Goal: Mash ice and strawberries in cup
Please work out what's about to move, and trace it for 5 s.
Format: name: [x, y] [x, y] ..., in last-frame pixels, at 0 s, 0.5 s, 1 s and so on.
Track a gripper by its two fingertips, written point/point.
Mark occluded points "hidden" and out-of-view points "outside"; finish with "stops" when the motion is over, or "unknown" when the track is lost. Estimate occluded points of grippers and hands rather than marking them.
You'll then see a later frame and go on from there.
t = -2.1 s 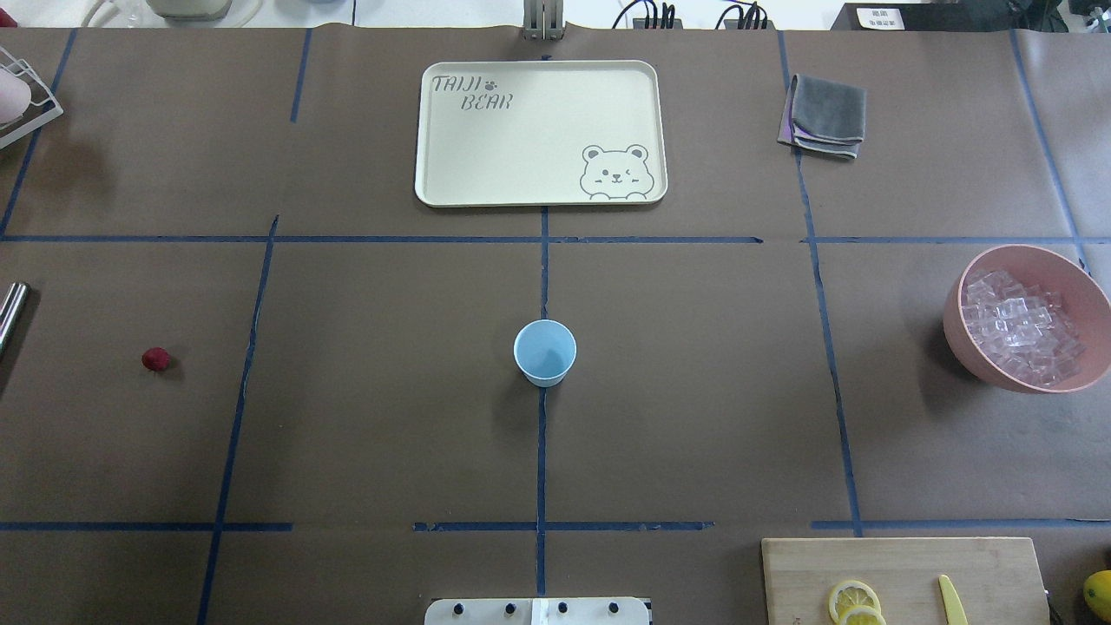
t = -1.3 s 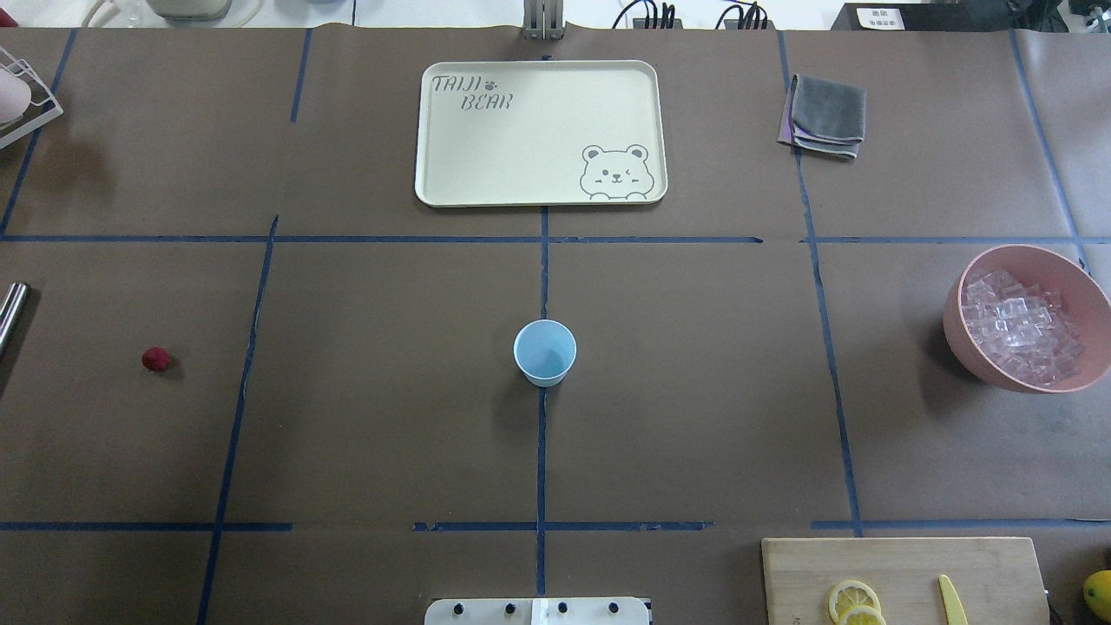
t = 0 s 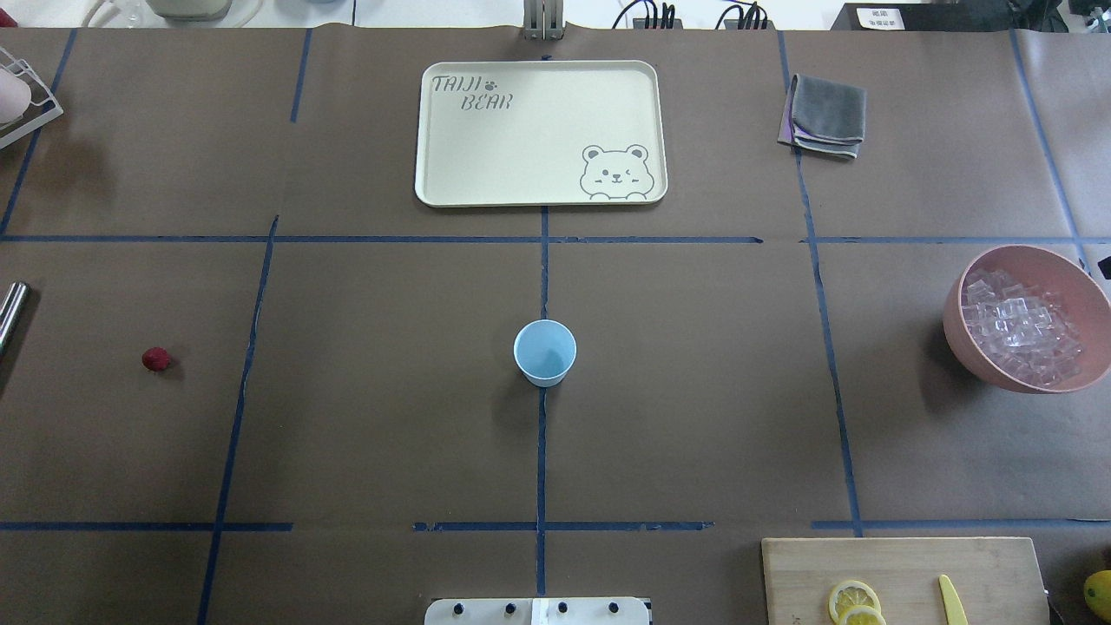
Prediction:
clear ice cube 1: [1012, 342] [1012, 342] [1012, 342] [1012, 342] [1012, 342] [1012, 342] [1005, 332] [987, 306] [968, 281] [889, 273] [686, 298]
robot's right gripper: [1099, 271]/outside [1026, 290]/[1093, 282] [1016, 313]/[1074, 304] [1005, 331]/[1056, 321] [1004, 341]/[1051, 332] [1007, 343]/[1047, 335] [1015, 342]/[1035, 338] [1016, 337]/[1033, 334] [1012, 302]/[1030, 298] [888, 257]/[907, 254] [677, 289]/[699, 286]

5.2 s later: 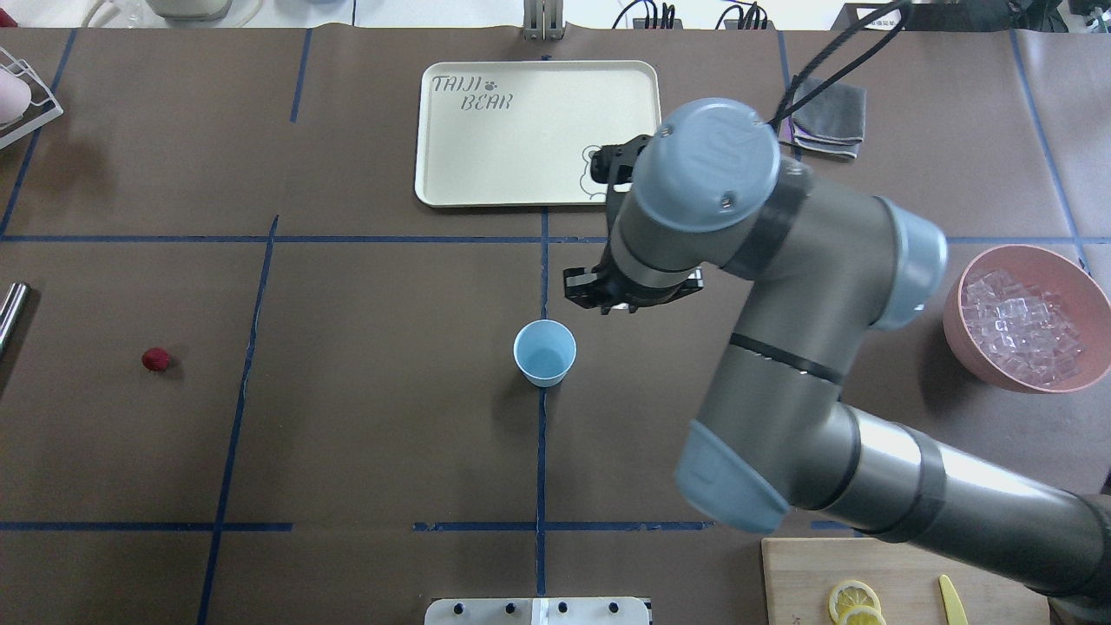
clear ice cube 1: [616, 307] hidden hidden hidden [554, 361] stops
robot's right gripper: [606, 306]/[628, 304] [517, 340]/[539, 339] [530, 350]/[552, 349] [513, 348]/[579, 345] [590, 284]/[663, 278] [786, 241]/[856, 226] [947, 272]/[1010, 252] [1008, 308]/[1063, 287] [1013, 313]/[1062, 297] [999, 300]/[1039, 287] [999, 304]/[1037, 292]

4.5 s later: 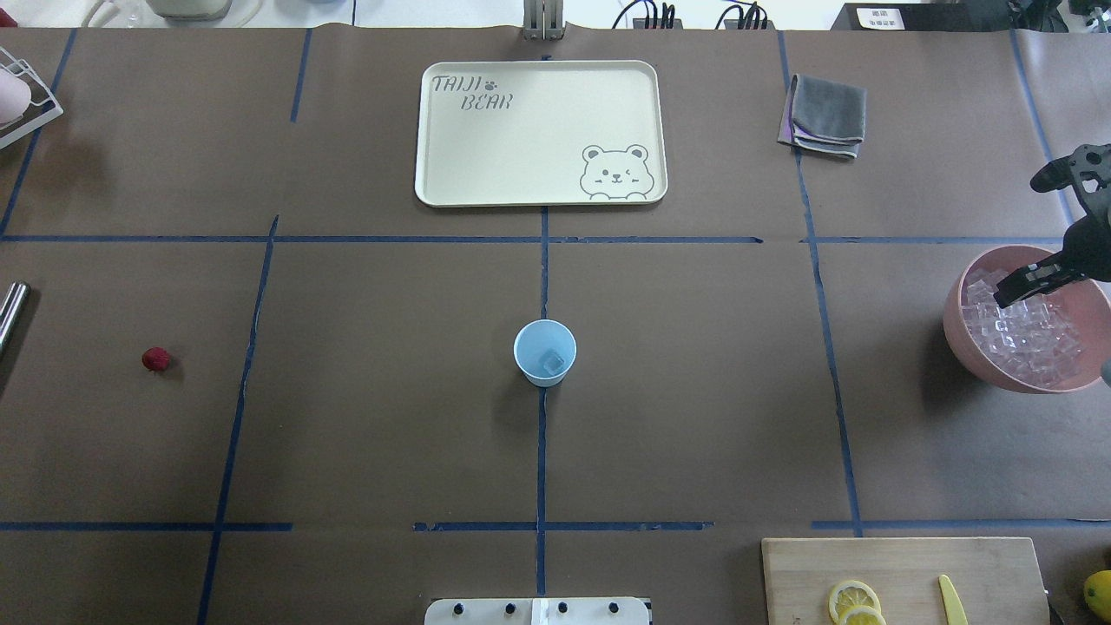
clear ice cube 2: [996, 314] [996, 314] [996, 314] [996, 314] [996, 313] [996, 303] [926, 274] [802, 264] hidden hidden hidden
robot's right gripper: [999, 301]/[1040, 287] [999, 303]/[1037, 291] [997, 309]/[1033, 297] [994, 316]/[1027, 305] [999, 315]/[1017, 308] [997, 302]/[1012, 296] [946, 245]/[963, 242] [725, 285]/[743, 284] [555, 338]/[574, 339] [527, 346]/[546, 347] [524, 339]/[571, 341]

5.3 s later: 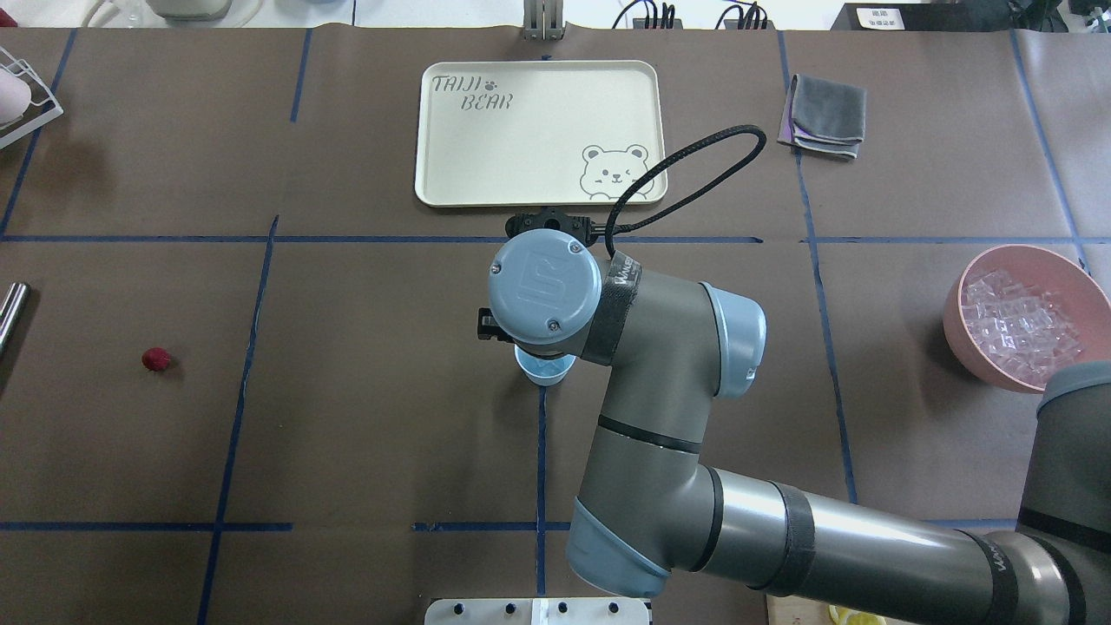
clear ice cube 3: [1022, 333] [1022, 333] hidden [1022, 333] [1022, 333] [1022, 333] [1022, 333] [1022, 333] [1022, 333] [1025, 332] [1023, 295]
robot's right gripper: [517, 329]/[588, 333] [654, 271]/[726, 266] [880, 248]/[953, 231] [1013, 277]/[1082, 256] [1035, 308]/[1096, 287] [1031, 315]/[1089, 293] [1014, 328]/[1067, 306] [1017, 331]/[1064, 312] [1019, 335]/[1057, 319] [1025, 332]/[1042, 325] [1040, 297]/[1058, 291]

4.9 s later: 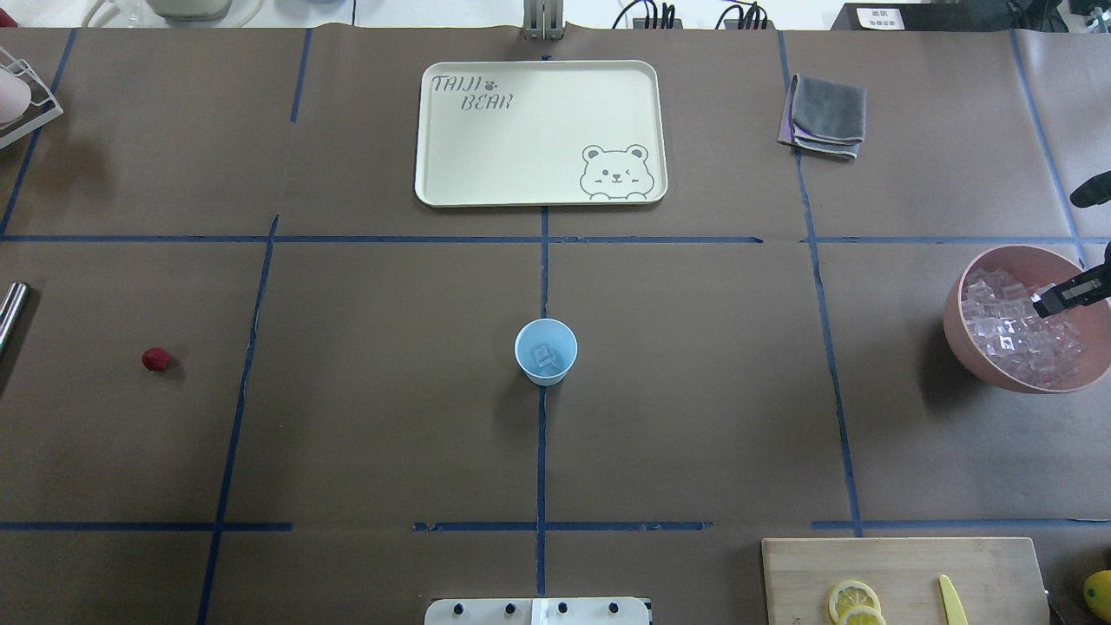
clear ice cube 3: [1038, 311] [970, 238] [773, 255] [663, 271] hidden hidden [545, 351] stops
robot's right gripper: [1037, 309]/[1054, 303] [966, 230]/[986, 228] [744, 245]/[765, 247] [561, 303]/[582, 307] [527, 334]/[547, 339] [521, 345]/[563, 354] [531, 293]/[601, 304] [693, 161]/[768, 162] [958, 105]/[1029, 90] outside outside

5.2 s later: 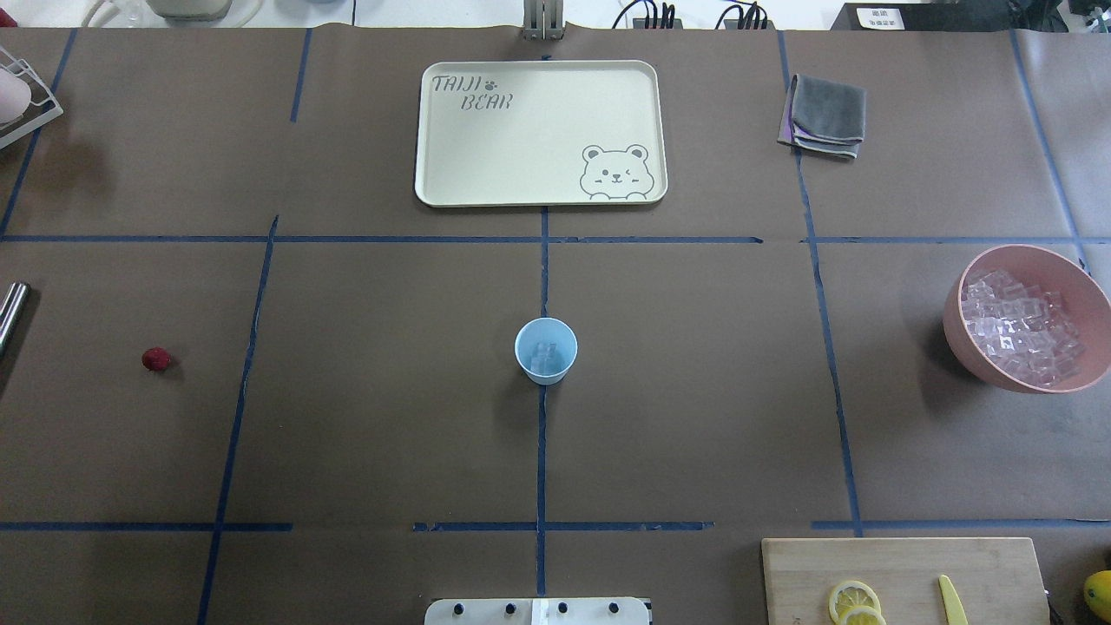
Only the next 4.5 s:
red strawberry: [156, 359] [156, 359] [156, 359] [156, 359] [156, 359] [158, 357] [160, 354] [207, 337] [288, 309] [451, 324]
robot's left gripper: outside/[34, 254] [78, 307]/[145, 315] [101, 325]/[164, 333] [121, 341]/[182, 350] [132, 351]/[188, 360] [134, 354]/[185, 362] [154, 357]/[174, 360] [176, 337]/[196, 341] [279, 300]/[304, 301] [446, 319]/[471, 317]

